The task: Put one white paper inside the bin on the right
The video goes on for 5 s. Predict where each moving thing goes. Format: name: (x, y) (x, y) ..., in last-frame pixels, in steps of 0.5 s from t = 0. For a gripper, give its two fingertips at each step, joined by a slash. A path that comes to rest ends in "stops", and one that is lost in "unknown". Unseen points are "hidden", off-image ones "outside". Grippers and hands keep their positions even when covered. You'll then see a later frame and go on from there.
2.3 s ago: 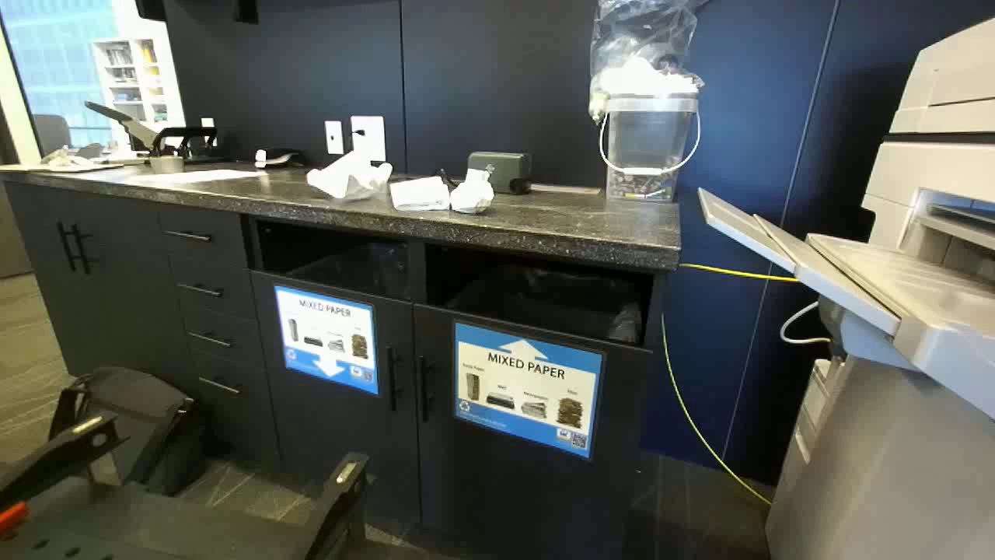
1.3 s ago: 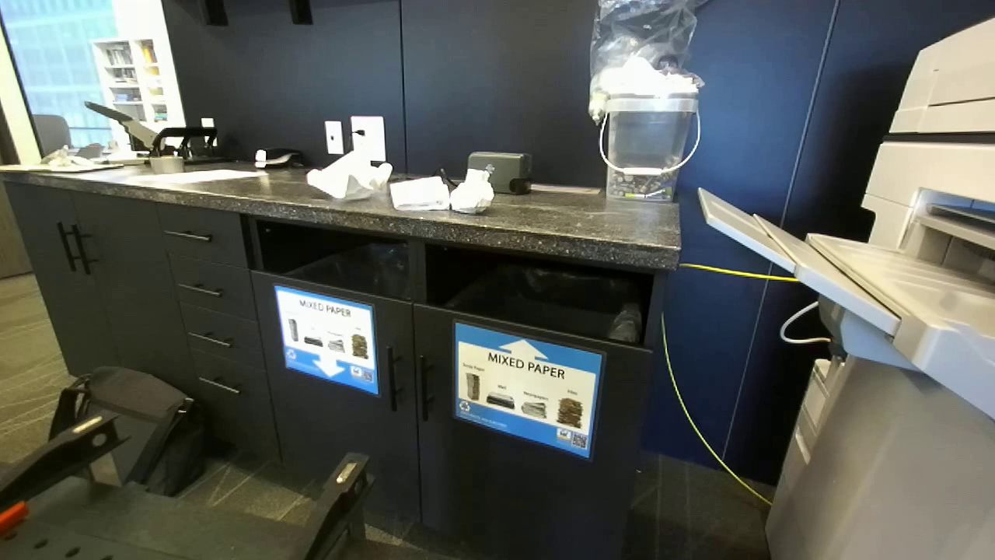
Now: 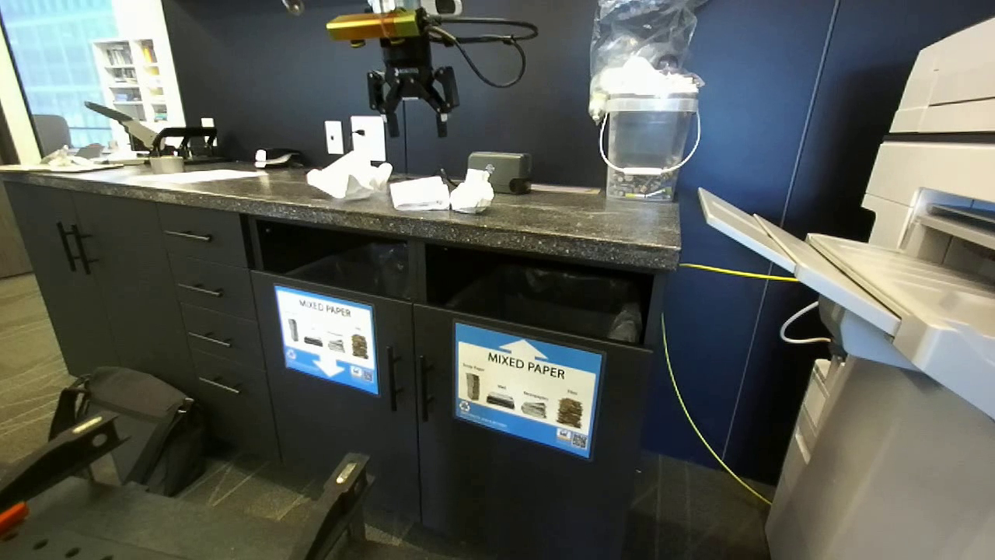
crumpled white paper: (473, 193) (473, 193) (474, 192) (475, 192) (477, 189) (479, 187) (477, 189) (475, 190) (466, 193) (442, 202) (404, 229)
gripper: (443, 136)/(398, 137) (486, 160)/(446, 162) (491, 178)/(451, 180) (499, 189)/(461, 191) (505, 190)/(466, 192) (506, 192)/(470, 194) (500, 198)/(484, 199) (498, 200)/(493, 200) (493, 205)/(488, 205) (467, 212)/(462, 212) (432, 242)/(426, 242)

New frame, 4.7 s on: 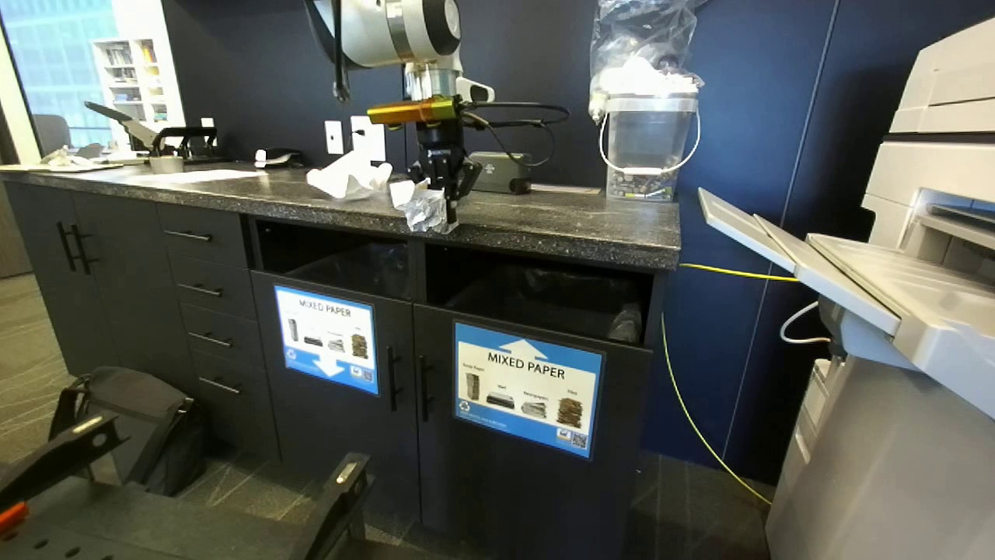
crumpled white paper: (429, 208) (382, 247) (338, 308) (368, 338) (417, 334) (450, 346) (468, 342) hidden hidden hidden hidden
gripper: (453, 222)/(447, 222) (411, 262)/(405, 262) (361, 329)/(354, 328) (403, 340)/(396, 338) (443, 335)/(436, 333) (476, 346)/(470, 345) (498, 330)/(492, 328) (510, 308)/(504, 307) (526, 286)/(521, 285) (533, 292)/(528, 290) (539, 294)/(534, 292)

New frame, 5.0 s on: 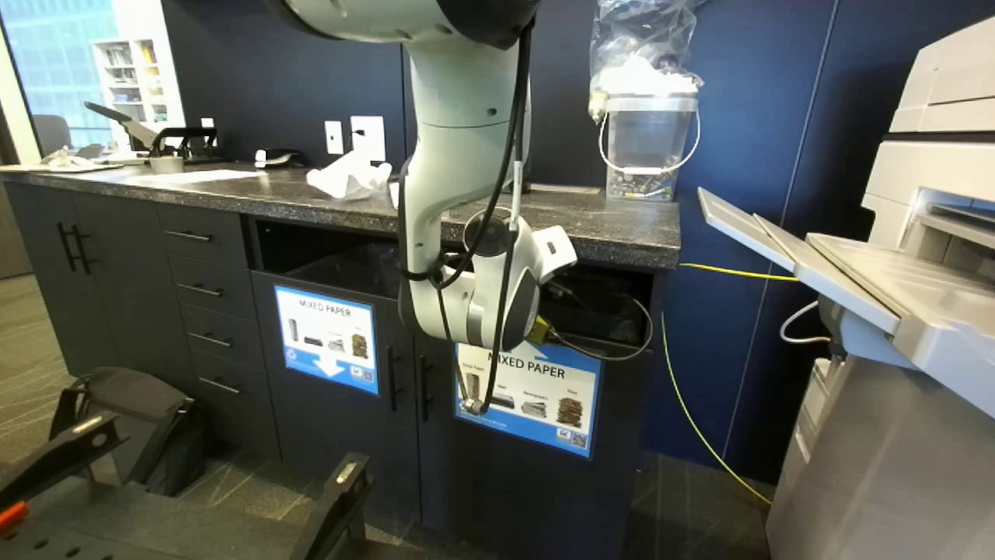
gripper: (539, 294)/(534, 292) (539, 298)/(533, 296) (545, 317)/(520, 306) (553, 320)/(515, 304) (553, 317)/(515, 301) (541, 317)/(502, 302) (536, 304)/(497, 292) (518, 299)/(476, 292) (479, 309)/(434, 306) (442, 304)/(392, 303) (411, 264)/(357, 267)

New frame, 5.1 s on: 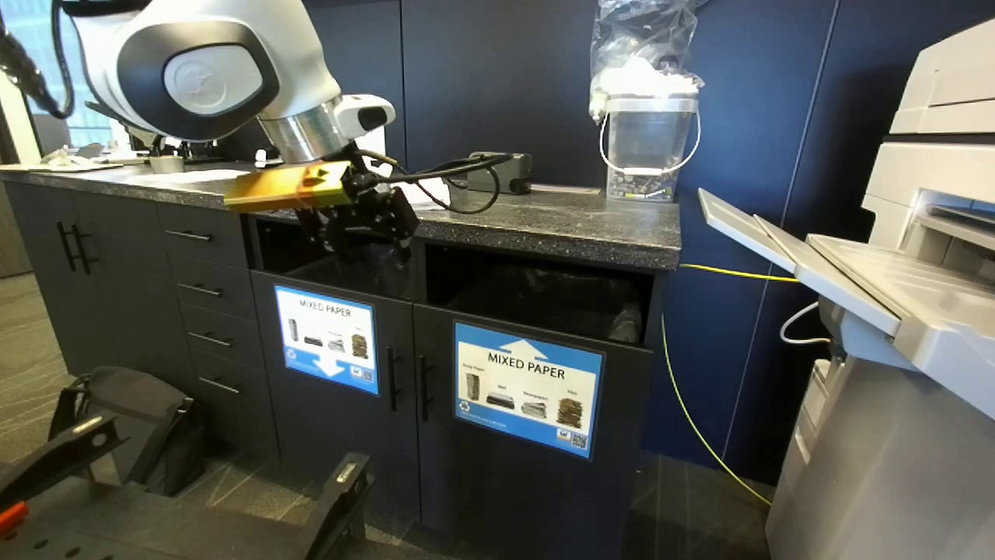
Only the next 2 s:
gripper: (405, 257)/(350, 261) (374, 252)/(311, 258) (343, 203)/(265, 209) (275, 102)/(167, 98) (231, 27)/(100, 22)

